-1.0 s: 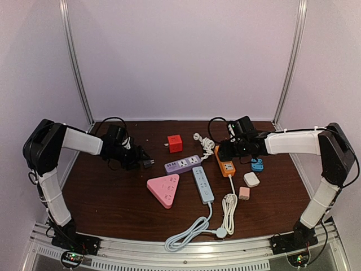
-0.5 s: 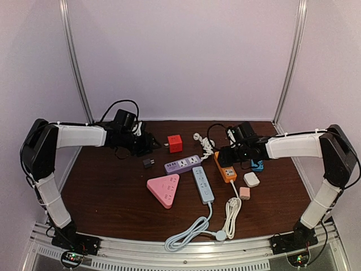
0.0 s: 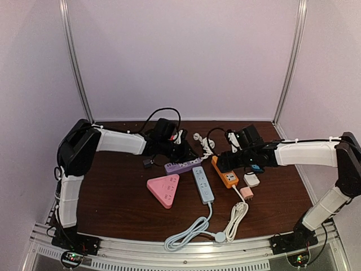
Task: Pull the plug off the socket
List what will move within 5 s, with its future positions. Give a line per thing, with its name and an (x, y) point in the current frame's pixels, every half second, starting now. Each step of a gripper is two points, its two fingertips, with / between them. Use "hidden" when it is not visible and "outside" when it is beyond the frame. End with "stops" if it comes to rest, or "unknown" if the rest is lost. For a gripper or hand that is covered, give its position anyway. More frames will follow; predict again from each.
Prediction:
dark green cube plug: (225, 163) (222, 169) (222, 170) (222, 171) (221, 170) (221, 169) (221, 166) (225, 153) (230, 143) (226, 147) (225, 148)
orange power strip: (225, 172) (222, 178) (222, 180) (222, 182) (222, 181) (222, 180) stops
robot's left gripper: (195, 158)/(198, 157) (210, 157)/(210, 157) (216, 165)/(216, 165) (216, 170)/(216, 170) (216, 170)/(216, 170) (215, 169)/(216, 169) (215, 169)/(215, 169) (216, 168)/(216, 168) (209, 155)/(211, 155) (189, 141)/(191, 141) (187, 143)/(188, 143)
robot's right gripper: (219, 162)/(231, 159) (216, 168)/(227, 165) (215, 172)/(227, 168) (215, 171)/(227, 168) (215, 170)/(227, 167) (214, 169)/(226, 165) (214, 166)/(226, 162) (220, 151)/(233, 149) (227, 138)/(238, 140) (223, 141)/(231, 145) (222, 141)/(230, 147)

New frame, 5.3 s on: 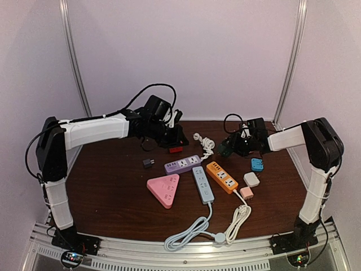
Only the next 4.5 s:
dark green cube plug: (226, 148) (227, 150) (232, 152) stops
robot's left gripper: (186, 144)/(188, 144) (186, 144)/(188, 144) (183, 145)/(184, 145) (162, 137)/(165, 136) (106, 129)/(126, 125) (80, 146)/(99, 145) (77, 151)/(97, 151) (82, 147)/(101, 149) stops
robot's right gripper: (224, 143)/(231, 148) (224, 146)/(233, 152) (226, 143)/(240, 151) (236, 136)/(252, 142) (259, 132)/(279, 136) (272, 138)/(292, 142) (279, 143)/(298, 148) (275, 144)/(294, 147) stops

